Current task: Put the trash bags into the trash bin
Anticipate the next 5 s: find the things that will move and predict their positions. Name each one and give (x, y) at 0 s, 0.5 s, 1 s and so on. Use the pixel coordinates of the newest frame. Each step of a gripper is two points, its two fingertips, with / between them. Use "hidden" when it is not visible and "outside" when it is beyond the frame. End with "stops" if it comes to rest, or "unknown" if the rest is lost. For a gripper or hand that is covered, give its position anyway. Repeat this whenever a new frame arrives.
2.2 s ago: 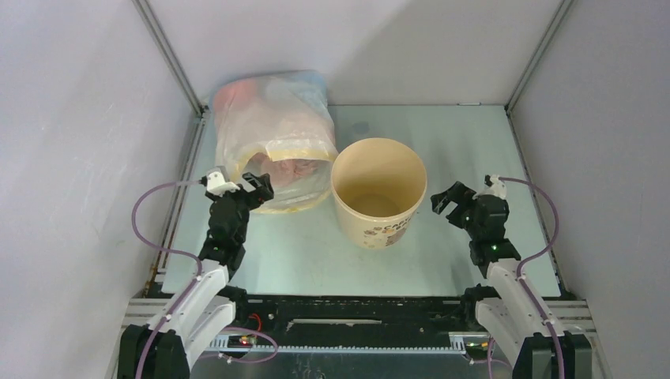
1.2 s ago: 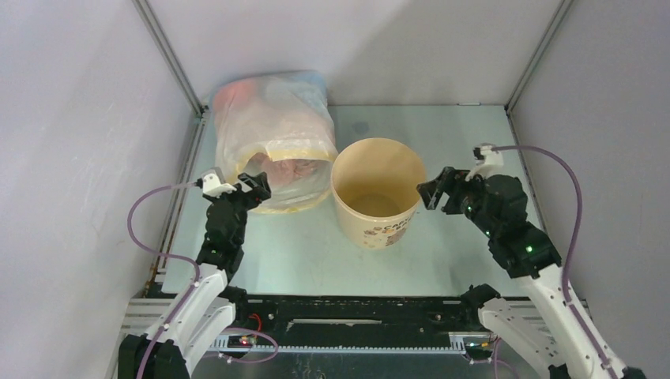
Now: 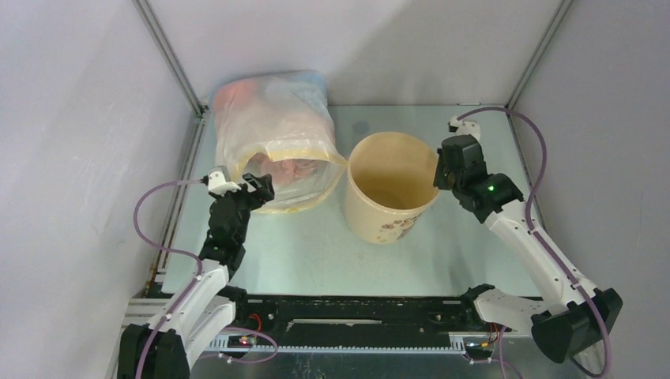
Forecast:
beige trash bin: (392, 186) (402, 168) stops
pink trash bag: (287, 170) (287, 170) (287, 170) (287, 170) (287, 170) (287, 170) (287, 171) (288, 177) (290, 190) (295, 207) (307, 223)
robot's left gripper: (246, 183)/(268, 175) (251, 187)/(273, 179) (261, 180)/(278, 174) (266, 195)/(278, 189) (269, 184)/(283, 175) (252, 174)/(270, 160) (270, 166)/(270, 166) (272, 172)/(272, 172) (277, 199)/(277, 199) (279, 209)/(279, 209) (302, 223)/(302, 223)
robot's right gripper: (442, 173)/(442, 173) (449, 152)/(452, 153) (442, 142)/(465, 146) (450, 142)/(475, 146) (450, 144)/(474, 147) (447, 147)/(471, 150) (442, 151)/(464, 152) (423, 168)/(442, 164) (369, 208)/(383, 198) (351, 216)/(364, 207) (329, 248)/(346, 228)

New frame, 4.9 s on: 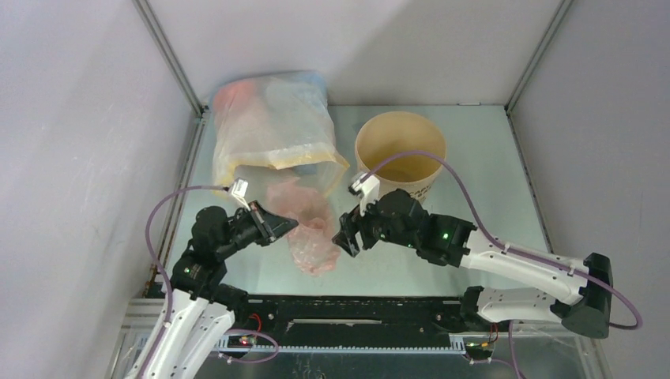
pink trash bag: (305, 223) (317, 221) (317, 219) (319, 219) (330, 222) (333, 243) (334, 259) (334, 259) (331, 255) (324, 245) (326, 245)
robot's left gripper: (297, 222)/(297, 222) (310, 223)/(310, 223) (312, 219)/(312, 219) (276, 216)/(293, 212) (269, 228)/(289, 221) (273, 225)/(295, 219) (284, 223)/(305, 219) (295, 224)/(311, 222) (299, 217)/(301, 217) (297, 205)/(297, 205) (310, 204)/(310, 204)
robot's right gripper: (333, 239)/(350, 222) (323, 273)/(337, 247) (335, 262)/(335, 262) (363, 225)/(363, 225) (372, 235)/(372, 235) (372, 285)/(387, 268) (378, 262)/(401, 252) (372, 265)/(393, 259) (370, 266)/(378, 264) (393, 244)/(393, 244) (372, 238)/(372, 238)

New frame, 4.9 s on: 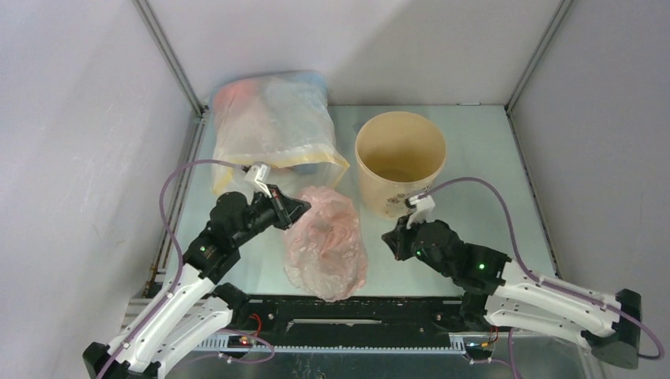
pink trash bag: (326, 244) (326, 247) (328, 245) (332, 240) (331, 235) (337, 242) (339, 255) (331, 262) (328, 263) (331, 258) (342, 238)
robot's left gripper: (310, 204)/(310, 204) (308, 206)/(308, 206) (309, 208)/(309, 208) (306, 191)/(306, 191) (305, 195)/(305, 195) (313, 198)/(313, 198) (308, 191)/(308, 191) (310, 189)/(310, 189) (307, 194)/(307, 194) (305, 195)/(305, 195) (296, 182)/(296, 182)
robot's right gripper: (382, 236)/(382, 236) (330, 239)/(330, 239) (315, 243)/(315, 243) (318, 248)/(318, 248) (329, 241)/(329, 241) (327, 231)/(330, 229) (324, 246)/(333, 238) (324, 254)/(335, 242) (340, 246)/(361, 225) (354, 240)/(357, 237) (378, 210)/(378, 210)

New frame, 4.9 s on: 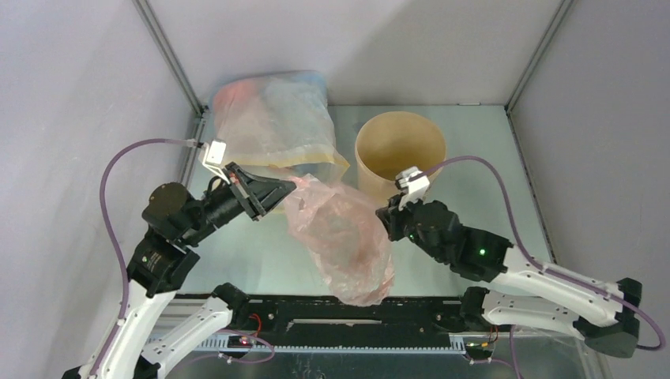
pink trash bag: (342, 237) (339, 248) (335, 252) (327, 254) (323, 253) (321, 252) (321, 252) (330, 242) (329, 242) (325, 234) (330, 231)
robot's left gripper: (296, 182)/(296, 182) (284, 205)/(295, 207) (244, 205)/(263, 203) (268, 219)/(282, 222) (289, 237)/(302, 238) (283, 232)/(295, 231) (282, 229)/(295, 227) (286, 210)/(299, 207) (273, 204)/(293, 203) (302, 250)/(318, 253) (317, 263)/(330, 264)
robot's right gripper: (377, 211)/(377, 211) (364, 236)/(379, 227) (370, 255)/(390, 241) (325, 266)/(342, 249) (337, 251)/(359, 233) (377, 235)/(401, 231) (370, 230)/(371, 230) (382, 227)/(382, 227) (376, 231)/(376, 231) (367, 220)/(367, 220) (368, 219)/(368, 219)

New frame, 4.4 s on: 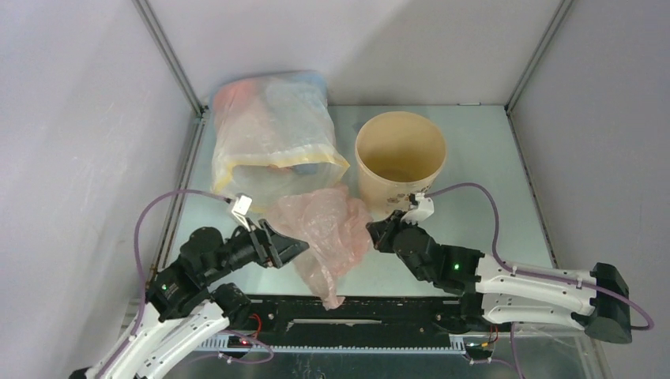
pink trash bag: (323, 235) (329, 232) (335, 229) (341, 228) (346, 240) (341, 243) (341, 244) (341, 247) (344, 253) (350, 259) (353, 255)
robot's left gripper: (293, 240)/(308, 242) (315, 259)/(329, 260) (323, 261)/(323, 261) (304, 256)/(304, 256) (313, 263)/(329, 267) (323, 277)/(335, 280) (311, 261)/(311, 261) (311, 264)/(311, 264) (324, 282)/(324, 282) stops
robot's right gripper: (369, 224)/(369, 224) (368, 219)/(368, 219) (374, 221)/(374, 221) (424, 231)/(424, 231) (423, 234)/(423, 234) (420, 232)/(420, 232) (426, 234)/(426, 234) (406, 235)/(426, 236) (393, 236)/(412, 233) (384, 236)/(395, 234) (406, 225)/(406, 225)

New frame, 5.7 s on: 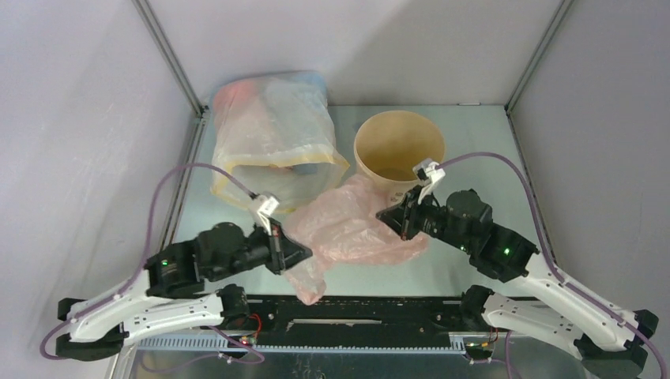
pink trash bag: (348, 230) (349, 187) (381, 153) (390, 150) (393, 150) (387, 153) (384, 155) (385, 155) (385, 155) (383, 156) (377, 158)
robot's left gripper: (313, 251)/(313, 251) (303, 201)/(303, 201) (342, 160)/(342, 160) (357, 163)/(357, 163) (362, 163)/(362, 163) (351, 157)/(373, 164) (295, 126)/(324, 137) (309, 125)/(341, 143) (323, 116)/(347, 130) (333, 124)/(333, 124) (334, 130)/(334, 130)
robot's right gripper: (378, 213)/(378, 213) (413, 141)/(413, 141) (436, 122)/(436, 122) (436, 124)/(454, 125) (409, 123)/(424, 121) (389, 149)/(397, 148) (393, 140)/(402, 139) (419, 149)/(433, 147) (435, 178)/(453, 176) (428, 175)/(450, 175) (418, 162)/(431, 163)

